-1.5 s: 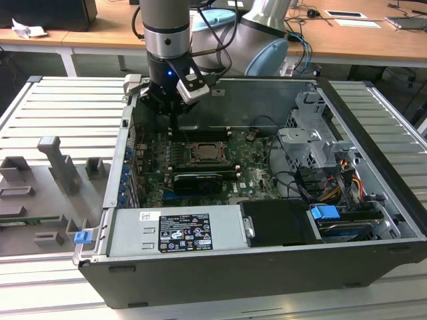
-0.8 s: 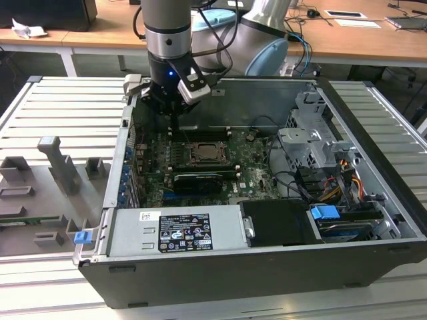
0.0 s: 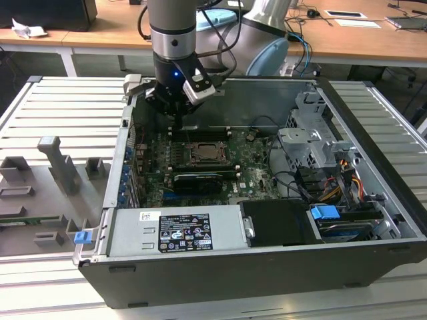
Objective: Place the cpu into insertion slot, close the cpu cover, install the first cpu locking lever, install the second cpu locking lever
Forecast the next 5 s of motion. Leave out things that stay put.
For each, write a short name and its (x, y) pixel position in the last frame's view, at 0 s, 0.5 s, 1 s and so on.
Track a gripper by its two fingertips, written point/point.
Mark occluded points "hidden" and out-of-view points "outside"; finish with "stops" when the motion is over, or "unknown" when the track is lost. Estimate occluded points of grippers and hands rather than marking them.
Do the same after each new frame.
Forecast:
first metal CPU locking lever: (187, 136) (188, 136) (189, 135) (190, 135) (196, 135) (203, 136) stops
gripper: (178, 129)/(178, 129) (182, 130)/(182, 130) (184, 130)/(183, 130) (185, 130)/(185, 130) (188, 130)/(187, 130) (190, 130)/(189, 130) (194, 130)/(194, 131) (197, 129)/(196, 129) (198, 131)/(197, 131) (198, 132)/(198, 132) (201, 133)/(201, 133)

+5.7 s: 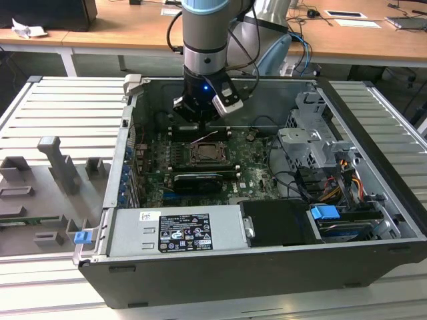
gripper: (201, 134)/(201, 134) (204, 135)/(203, 135) (205, 135)/(205, 135) (208, 136)/(208, 136) (209, 138)/(209, 138) (212, 140)/(211, 140) (212, 142)/(212, 142) (212, 142)/(212, 142) (212, 142)/(212, 142) (213, 138)/(212, 138) (213, 138)/(213, 138)

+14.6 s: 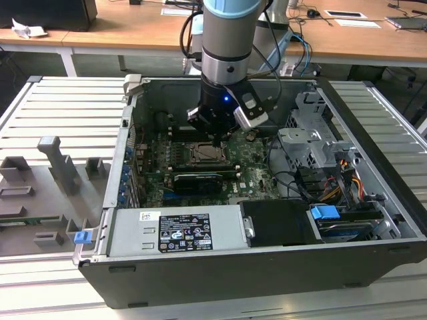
gripper: (216, 146)/(216, 146) (217, 151)/(217, 151) (217, 153)/(217, 153) (214, 156)/(214, 156) (214, 157)/(214, 157) (214, 157)/(213, 157) (210, 159)/(210, 159) (201, 161)/(200, 161) (199, 164)/(198, 164) (197, 164)/(196, 164) (193, 165)/(193, 165)

